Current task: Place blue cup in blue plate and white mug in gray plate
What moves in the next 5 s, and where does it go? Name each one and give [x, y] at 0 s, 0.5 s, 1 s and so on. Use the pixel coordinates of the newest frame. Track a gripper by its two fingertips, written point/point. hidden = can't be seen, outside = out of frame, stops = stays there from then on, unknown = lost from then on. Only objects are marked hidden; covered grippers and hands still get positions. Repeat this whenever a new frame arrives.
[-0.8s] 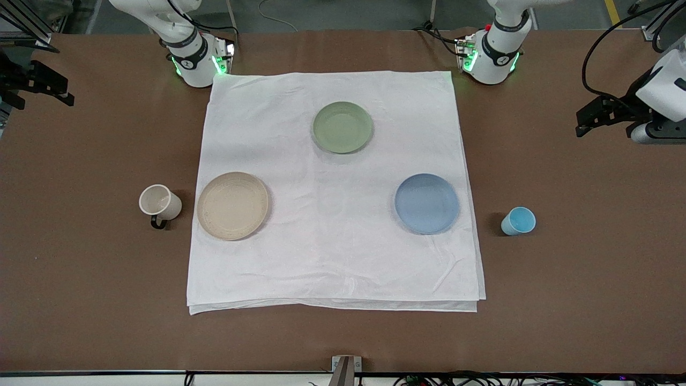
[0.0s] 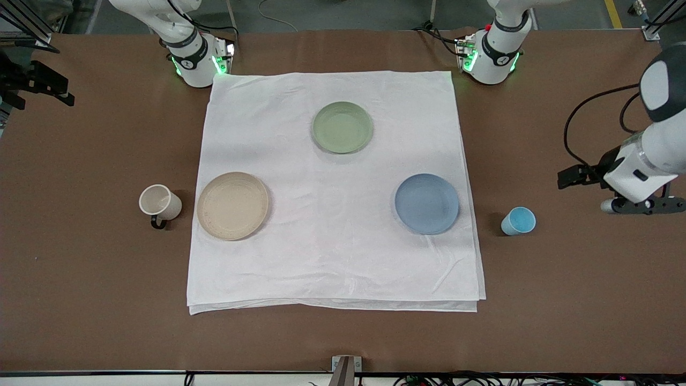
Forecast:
blue cup: [519, 221] [519, 221] [518, 221] [517, 221] [474, 208] [431, 195] [431, 199] [435, 204] stops
white mug with black handle: [160, 204] [160, 204] [160, 204] [160, 204] [160, 203] [161, 203] [166, 200] [184, 197] [216, 195] [228, 197] [228, 197]
robot's left gripper: [561, 185]/[600, 184] [540, 215]/[571, 212] [525, 220]/[548, 219] [523, 220]/[528, 220] [500, 212]/[501, 212] [440, 195]/[441, 195] [434, 196]/[436, 195] [451, 214]/[469, 210] [506, 223]/[543, 216] [559, 194]/[603, 189] [579, 146]/[625, 143]
robot's right gripper: [27, 106]/[72, 102] [27, 113]/[72, 109] [43, 179]/[85, 177] [106, 221]/[139, 224] [137, 224]/[165, 228] [147, 217]/[171, 221] [159, 217]/[165, 218] [174, 216]/[180, 217] [218, 212]/[224, 213] [219, 212]/[225, 214] [209, 214]/[229, 218]

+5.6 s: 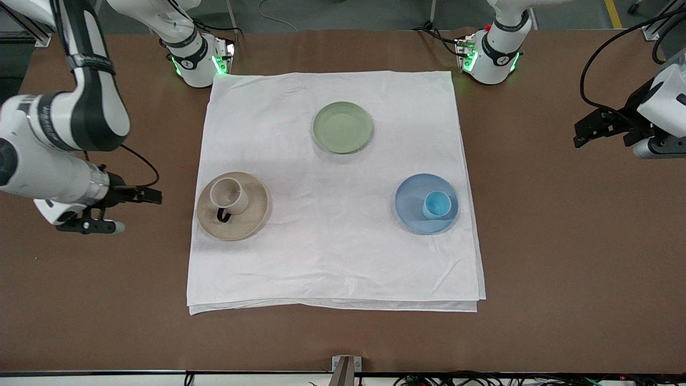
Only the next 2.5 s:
robot's left gripper: [577, 144]/[622, 143] [580, 144]/[625, 142] [579, 144]/[625, 142] [575, 135]/[620, 134] [581, 130]/[628, 130] [582, 130]/[628, 130]
robot's right gripper: [125, 198]/[158, 199] [42, 164]/[83, 164] [34, 158]/[78, 158] [36, 147]/[79, 147] [33, 125]/[77, 125] [24, 105]/[70, 104]

